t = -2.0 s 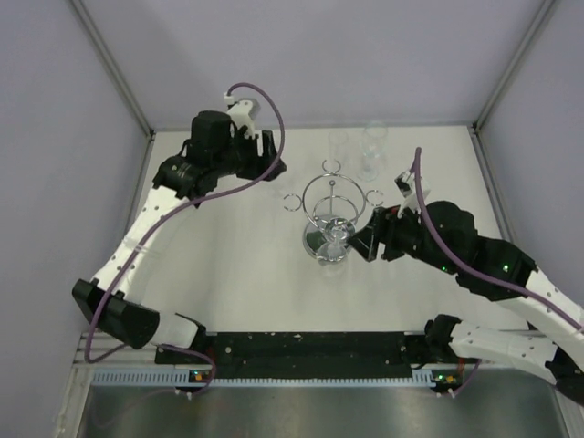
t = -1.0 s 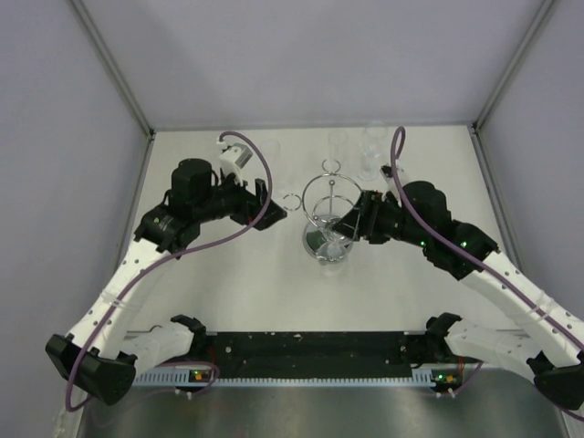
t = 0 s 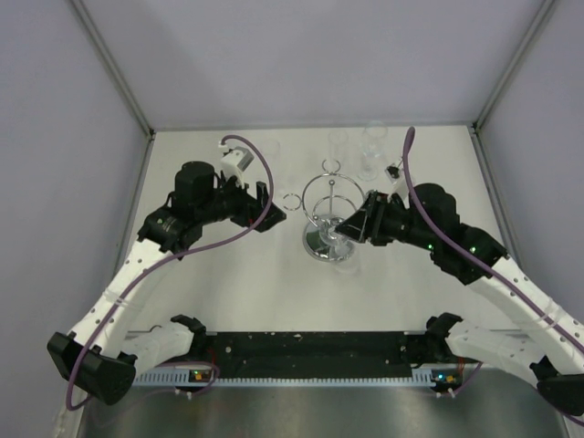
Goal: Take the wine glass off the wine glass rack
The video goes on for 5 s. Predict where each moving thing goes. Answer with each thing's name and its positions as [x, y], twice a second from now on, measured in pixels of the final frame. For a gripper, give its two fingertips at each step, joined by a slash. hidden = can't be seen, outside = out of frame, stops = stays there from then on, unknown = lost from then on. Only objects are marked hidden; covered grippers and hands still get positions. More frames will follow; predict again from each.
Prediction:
clear wine glass: [343, 249] [336, 249] [329, 249] [335, 248] [336, 247] [331, 248] [327, 251] [319, 259] [310, 254] [299, 234] [289, 221]
robot's left gripper: [261, 205]/[285, 215] [260, 206]/[284, 216] [260, 206]/[284, 216] [260, 206]/[284, 216] [260, 206]/[284, 216] [260, 207]/[284, 216] [267, 208]/[289, 217] [277, 218]/[293, 223] [281, 244]/[286, 239] [282, 249]/[281, 239] [282, 249]/[280, 238]
robot's right gripper: [337, 227]/[348, 228] [334, 226]/[343, 228] [333, 225]/[338, 226] [334, 224]/[334, 224] [335, 226]/[335, 226] [333, 231]/[333, 231] [334, 239]/[334, 239] [324, 259]/[324, 259] [319, 257]/[319, 257] [310, 242]/[310, 242] [298, 241]/[298, 240]

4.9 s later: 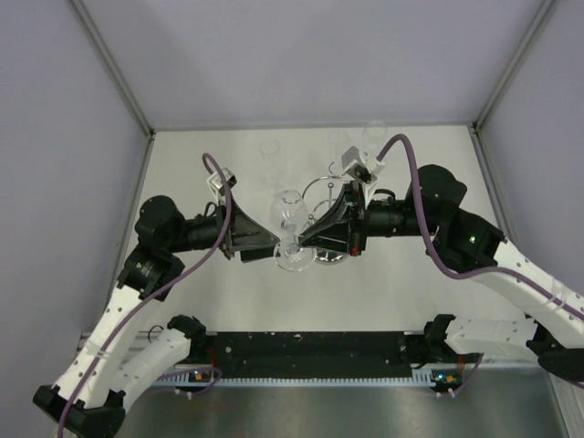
clear wine glass: [290, 222] [283, 215] [277, 211] [277, 202] [282, 202] [285, 210] [282, 239] [283, 252] [283, 259] [286, 259] [289, 261]
robot's left gripper: [282, 250]/[279, 239] [285, 242]/[282, 229] [288, 239]/[286, 229] [290, 233]/[290, 230] [293, 234]/[293, 232] [292, 246]/[292, 245] [282, 279]/[281, 280] [280, 295]/[279, 297] stops
robot's right gripper: [299, 239]/[299, 238] [290, 243]/[290, 242] [281, 240]/[281, 239] [280, 245]/[280, 244] [283, 252]/[284, 243] [319, 246]/[327, 219] [320, 196]/[332, 177] [304, 215]/[309, 201] [299, 228]/[300, 216] [299, 234]/[298, 229] [299, 241]/[299, 240]

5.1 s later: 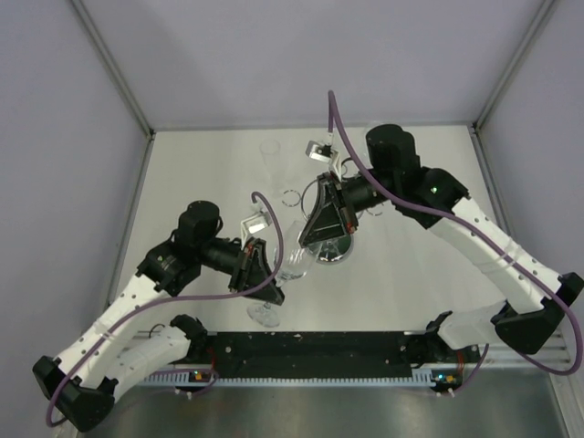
clear wine glass: [290, 261] [295, 260] [298, 253] [301, 217] [297, 154] [306, 130] [308, 138] [306, 156] [307, 160] stops
robot's left gripper: [284, 297]/[283, 299] [289, 285]/[289, 291] [278, 256]/[282, 267] [234, 222]/[248, 228] [231, 225]/[246, 230] [236, 230]/[251, 235] [240, 234]/[255, 240] [241, 238]/[256, 244] stops
robot's right gripper: [300, 243]/[300, 242] [304, 250]/[304, 249] [308, 242]/[308, 241] [307, 207]/[307, 206] [299, 140]/[300, 139] [300, 112]/[302, 111] [302, 126]/[303, 126] [295, 144]/[297, 144] [297, 149]/[298, 148] [298, 151]/[300, 150] [292, 145]/[301, 143]

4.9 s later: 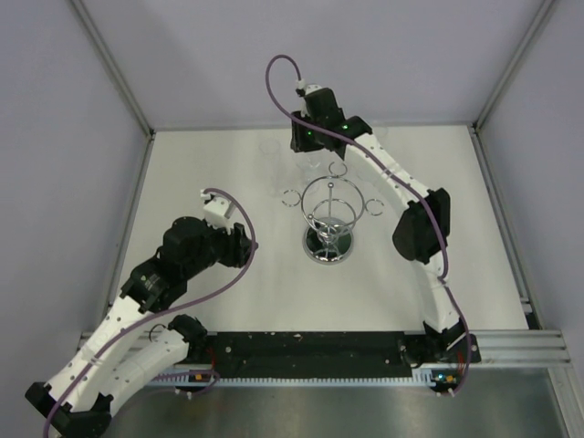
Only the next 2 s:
robot's left gripper: [242, 238]/[257, 244] [241, 237]/[255, 243] [234, 233]/[249, 238] [218, 217]/[250, 223] [218, 212]/[251, 217]
robot's right gripper: [293, 146]/[302, 145] [290, 139]/[305, 136] [315, 123]/[348, 117] [364, 160]/[401, 158] [383, 173]/[420, 179]

